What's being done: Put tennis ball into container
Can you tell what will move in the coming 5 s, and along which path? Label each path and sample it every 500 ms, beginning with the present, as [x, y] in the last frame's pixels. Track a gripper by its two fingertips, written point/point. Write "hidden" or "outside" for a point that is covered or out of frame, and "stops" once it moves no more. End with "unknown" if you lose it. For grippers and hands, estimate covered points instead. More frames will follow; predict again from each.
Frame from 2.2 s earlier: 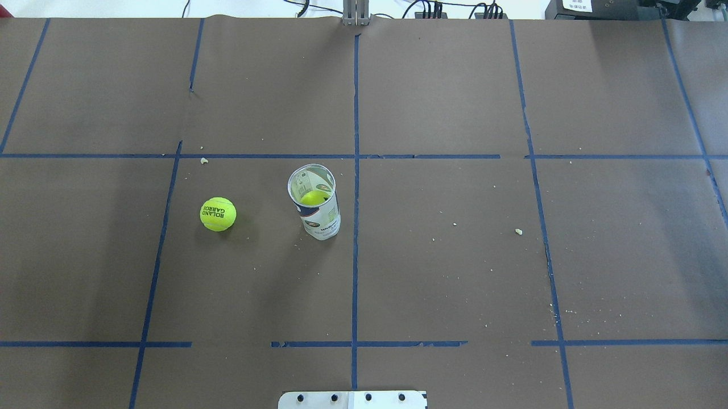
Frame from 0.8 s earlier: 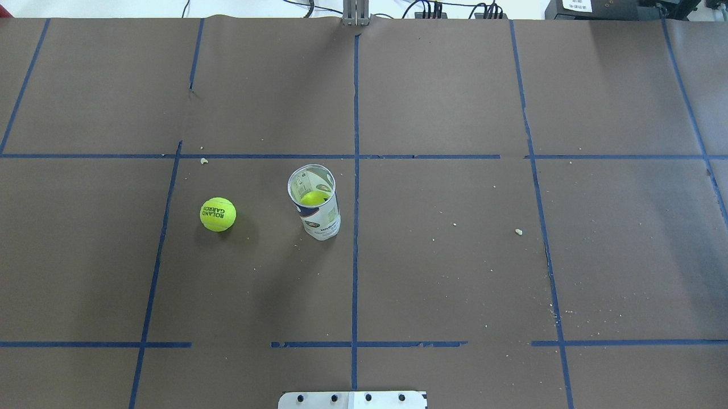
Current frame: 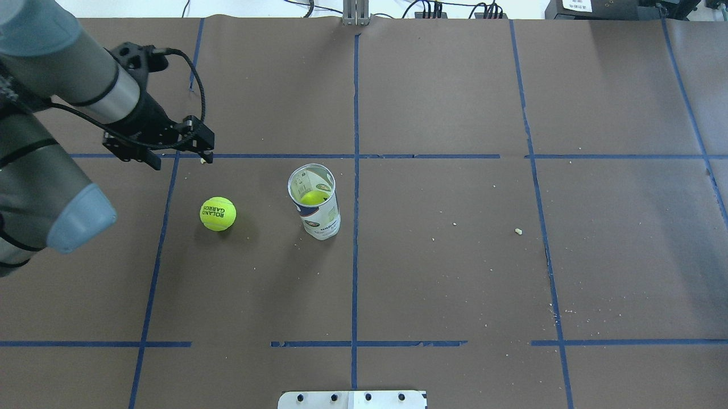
yellow tennis ball: [218, 214] [218, 214] [218, 214] [218, 214] [218, 214] [218, 212] [218, 211] [217, 209] [227, 200] [244, 187] [260, 174]
robot's left gripper: [169, 168]/[216, 162] [189, 177]/[234, 172] [196, 193]/[240, 190] [196, 197]/[239, 195] [196, 202]/[238, 200] [200, 214]/[241, 212] [199, 216]/[240, 215] [208, 214]/[236, 213] [166, 190]/[201, 190] [172, 183]/[212, 180] [237, 178]/[276, 171]

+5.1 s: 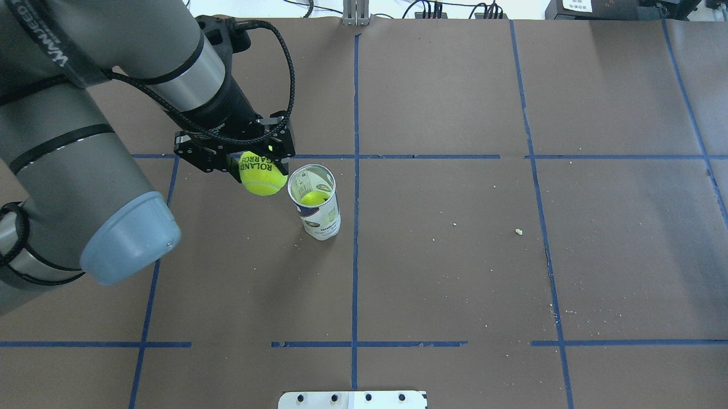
yellow tennis ball: [263, 172] [285, 177] [305, 182] [307, 185] [313, 191] stops
robot's left gripper: [245, 177]/[283, 170] [283, 183]/[318, 175] [287, 187]/[323, 179] [288, 187]/[323, 180] [277, 190]/[331, 178] [276, 191]/[331, 178] [228, 179]/[282, 164] [110, 131]/[164, 121] outside outside outside

